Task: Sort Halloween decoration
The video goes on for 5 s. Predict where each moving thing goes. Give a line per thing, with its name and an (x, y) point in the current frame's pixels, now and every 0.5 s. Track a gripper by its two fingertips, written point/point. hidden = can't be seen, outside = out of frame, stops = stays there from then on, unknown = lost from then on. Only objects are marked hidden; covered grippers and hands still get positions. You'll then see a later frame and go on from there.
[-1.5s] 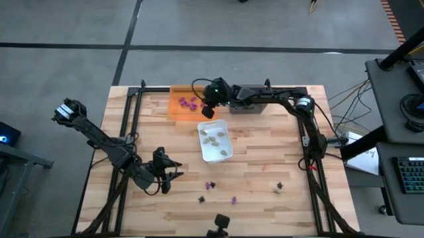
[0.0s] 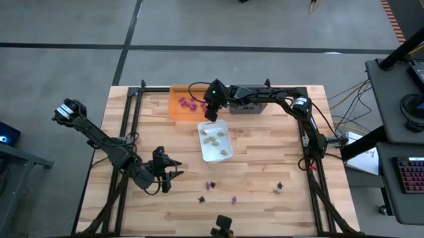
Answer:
robot's left gripper: (182, 164)/(183, 171) (182, 164)/(184, 172) (185, 165)/(187, 173) (189, 169)/(190, 176) (190, 169)/(191, 177) (196, 178)/(197, 186) (202, 189)/(203, 197) (201, 193)/(202, 201) stops
robot's right gripper: (206, 107)/(208, 103) (207, 100)/(208, 97) (214, 116)/(215, 113) (234, 137)/(234, 134) (242, 151)/(241, 148) (247, 165)/(246, 162) (249, 177)/(248, 175) (237, 190)/(237, 187) (228, 196)/(228, 191) stops

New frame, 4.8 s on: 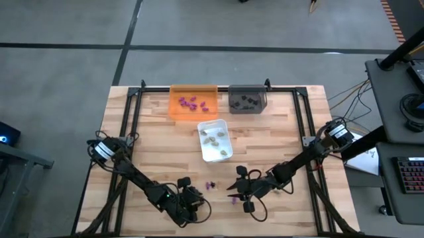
black toy spider: (201, 199) (201, 199) (201, 199) (200, 200) (200, 200) (200, 200) (199, 201) (202, 188) (211, 156) (220, 125) hidden
robot's left gripper: (202, 194)/(203, 202) (201, 197)/(202, 200) (200, 197)/(201, 200) (199, 196)/(199, 197) (201, 195)/(202, 204) (201, 196)/(202, 204) (200, 199)/(201, 202) (200, 200)/(200, 203) (210, 176)/(210, 181) (222, 127)/(223, 131) (231, 98)/(232, 102)
robot's right gripper: (228, 195)/(227, 190) (228, 195)/(227, 190) (228, 195)/(228, 190) (231, 192)/(231, 187) (232, 192)/(231, 187) (232, 192)/(231, 187) (232, 192)/(231, 187) (232, 192)/(231, 187) (240, 179)/(240, 174) (242, 162)/(242, 157) (242, 158)/(241, 152)

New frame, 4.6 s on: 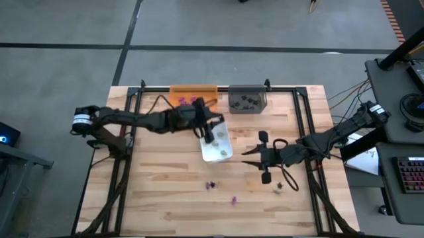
black toy spider: (222, 118) hidden hidden hidden hidden hidden hidden hidden (234, 100) stops
robot's left gripper: (222, 119)/(223, 122) (234, 96)/(235, 99) (242, 91)/(243, 94) (238, 96)/(239, 98) (232, 93)/(234, 97) (231, 93)/(234, 98) (234, 89)/(237, 94) (237, 106)/(239, 113) (224, 133)/(227, 140) (211, 139)/(215, 146) (211, 139)/(214, 147)
robot's right gripper: (242, 161)/(242, 155) (242, 158)/(242, 153) (246, 165)/(245, 159) (246, 165)/(245, 160) (246, 165)/(245, 160) (246, 165)/(245, 160) (247, 164)/(246, 160) (255, 170)/(255, 167) (259, 178)/(259, 175) (265, 186)/(266, 184) (277, 189)/(278, 187)

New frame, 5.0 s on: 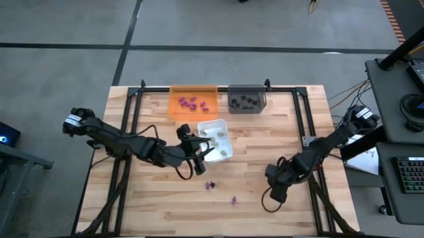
beige toy skull: hidden hidden hidden hidden hidden hidden hidden (242, 163) (223, 139) hidden hidden
robot's right gripper: (277, 189)/(278, 187) (278, 190)/(279, 187) (281, 195)/(281, 188) (280, 194)/(279, 187) (278, 192)/(278, 187) (278, 191)/(278, 188) (273, 188)/(273, 185) (245, 167)/(244, 165) (222, 138)/(222, 136) (220, 131)/(221, 128) (219, 133)/(221, 128)

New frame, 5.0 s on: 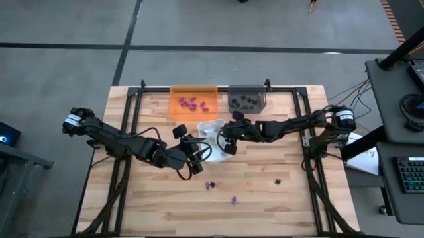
robot's left gripper: (206, 139)/(209, 146) (208, 156)/(209, 164) (207, 172)/(207, 180) (205, 181)/(206, 188) (205, 182)/(206, 191) (208, 182)/(210, 194) (207, 180)/(210, 191) (206, 179)/(209, 190) (208, 179)/(210, 190) (208, 181)/(209, 187) (207, 183)/(208, 188)
robot's right gripper: (219, 133)/(221, 128) (224, 136)/(225, 132) (234, 154)/(234, 150) (239, 169)/(239, 165) stops

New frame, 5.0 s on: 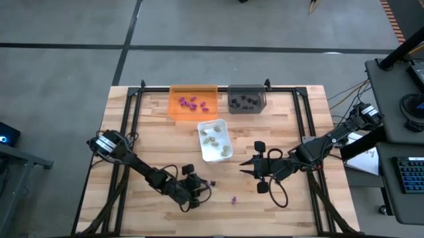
purple toy spider: (207, 184) (208, 182) (208, 173) (204, 151) (195, 116) (190, 98) (193, 97) (193, 105) stops
robot's left gripper: (207, 183)/(208, 188) (207, 181)/(208, 186) (208, 173)/(209, 179) (205, 150)/(206, 155) (197, 112)/(199, 115) (190, 94)/(192, 96) (192, 95)/(194, 97) (196, 96)/(198, 98) (187, 99)/(189, 101) stops
robot's right gripper: (241, 170)/(240, 166) (241, 170)/(240, 166) (241, 170)/(240, 166) (241, 170)/(240, 166) (240, 167)/(240, 163) (240, 162)/(240, 158) stops

